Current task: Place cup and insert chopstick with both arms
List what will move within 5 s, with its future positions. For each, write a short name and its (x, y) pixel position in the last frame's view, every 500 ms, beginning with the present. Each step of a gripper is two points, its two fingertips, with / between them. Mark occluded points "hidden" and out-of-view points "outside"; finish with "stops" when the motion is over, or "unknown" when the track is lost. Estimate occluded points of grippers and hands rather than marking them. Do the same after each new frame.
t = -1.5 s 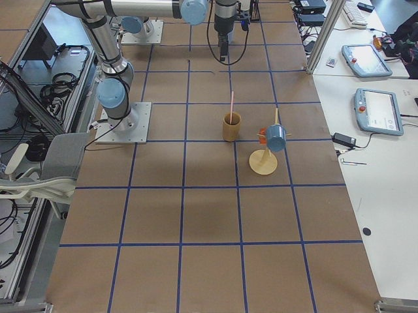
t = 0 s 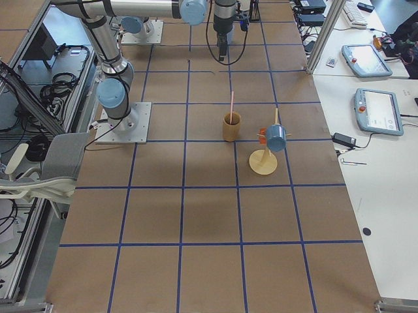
pink chopstick: (231, 114) (231, 114) (231, 114) (231, 114) (231, 114) (231, 114) (231, 114) (232, 114) (234, 115) (236, 113) (238, 107)
right gripper: (222, 61)/(222, 56) (222, 61)/(222, 56) (222, 61)/(222, 56) (223, 64)/(223, 59) (226, 78)/(226, 73) (230, 92)/(228, 88) (231, 101)/(229, 96) (232, 105)/(229, 101) (232, 102)/(230, 99) (232, 96)/(231, 94) (232, 88)/(231, 87)
left gripper: outside outside outside outside outside outside outside (228, 28)/(228, 24) (228, 27)/(228, 24) (229, 30)/(229, 27) (231, 38)/(231, 35)

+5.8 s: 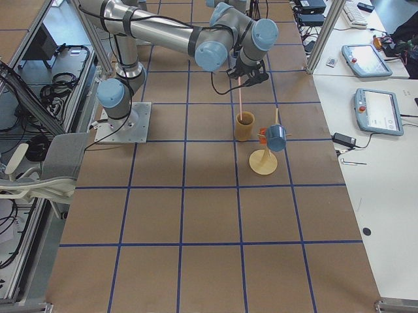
pink chopstick: (240, 98) (243, 80) (246, 62) (248, 48) (246, 42) (245, 38) (243, 38) (240, 42) (238, 47) (236, 50) (236, 51)
right gripper: (232, 76)/(231, 74) (233, 58)/(232, 57) (235, 41)/(233, 39) (236, 26)/(234, 24) (237, 24)/(236, 22) (238, 22)/(237, 21) (239, 23)/(237, 21) (238, 25)/(236, 23) (237, 27)/(235, 25) (236, 34)/(234, 31) (235, 47)/(234, 43)

